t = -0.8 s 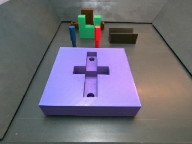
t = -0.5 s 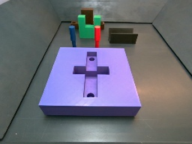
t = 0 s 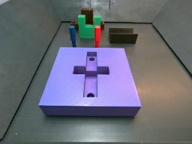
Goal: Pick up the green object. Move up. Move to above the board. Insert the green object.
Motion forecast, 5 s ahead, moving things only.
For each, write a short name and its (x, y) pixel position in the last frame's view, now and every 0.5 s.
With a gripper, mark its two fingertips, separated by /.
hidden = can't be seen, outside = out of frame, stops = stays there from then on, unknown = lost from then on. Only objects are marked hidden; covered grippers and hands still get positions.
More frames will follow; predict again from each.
green U-shaped block: (89, 27) (89, 27) (89, 27) (89, 26) (90, 25) (90, 23) (90, 20) (91, 18) hidden hidden hidden
gripper: (109, 9)/(90, 9) (108, 17)/(90, 16) (107, 23)/(90, 22) (103, 24)/(92, 24) (102, 23)/(94, 23) (101, 22)/(93, 22) (101, 23)/(93, 22) (102, 11)/(94, 11) outside outside outside

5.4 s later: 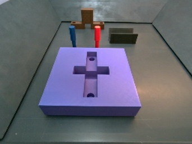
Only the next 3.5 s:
green U-shaped block: hidden hidden (85, 26) (90, 36) (98, 50) (94, 55) (90, 58) (92, 63)
gripper: outside outside (109, 10)/(91, 9) (114, 34)/(97, 34) (123, 49)/(108, 48) (113, 52)/(99, 51) (111, 53)/(97, 53) (112, 62)/(98, 61)

